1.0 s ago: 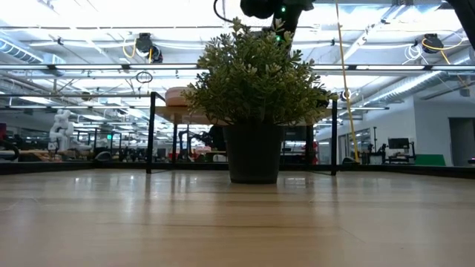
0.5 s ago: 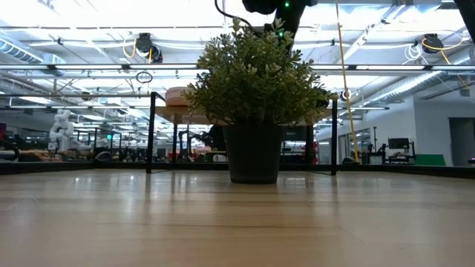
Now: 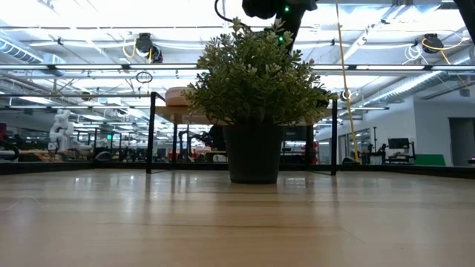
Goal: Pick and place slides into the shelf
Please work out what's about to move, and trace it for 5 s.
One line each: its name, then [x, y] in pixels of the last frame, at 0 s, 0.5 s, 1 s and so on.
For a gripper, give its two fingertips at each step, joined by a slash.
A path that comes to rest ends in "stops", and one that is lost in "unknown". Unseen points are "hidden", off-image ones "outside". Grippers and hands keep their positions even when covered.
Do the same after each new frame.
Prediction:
robot's left gripper: outside outside outside outside outside outside outside outside outside outside [79, 11]/outside
robot's right gripper: [263, 89]/[267, 82] [263, 90]/[267, 84] [263, 90]/[267, 84] [263, 90]/[267, 84] [263, 90]/[267, 84] [265, 91]/[269, 85] [265, 88]/[268, 82] [290, 15]/[296, 14] outside outside outside

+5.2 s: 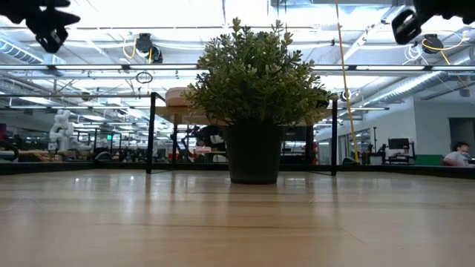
robot's left gripper: [80, 19]/[70, 5] [87, 35]/[77, 21] [110, 43]/[100, 30] [111, 57]/[102, 46] [107, 63]/[97, 53] stops
robot's right gripper: outside [387, 3]/[387, 4] [392, 10]/[391, 11] [388, 19]/[388, 20] [395, 27]/[394, 28] [388, 42]/[387, 43] [382, 48]/[381, 49] stops

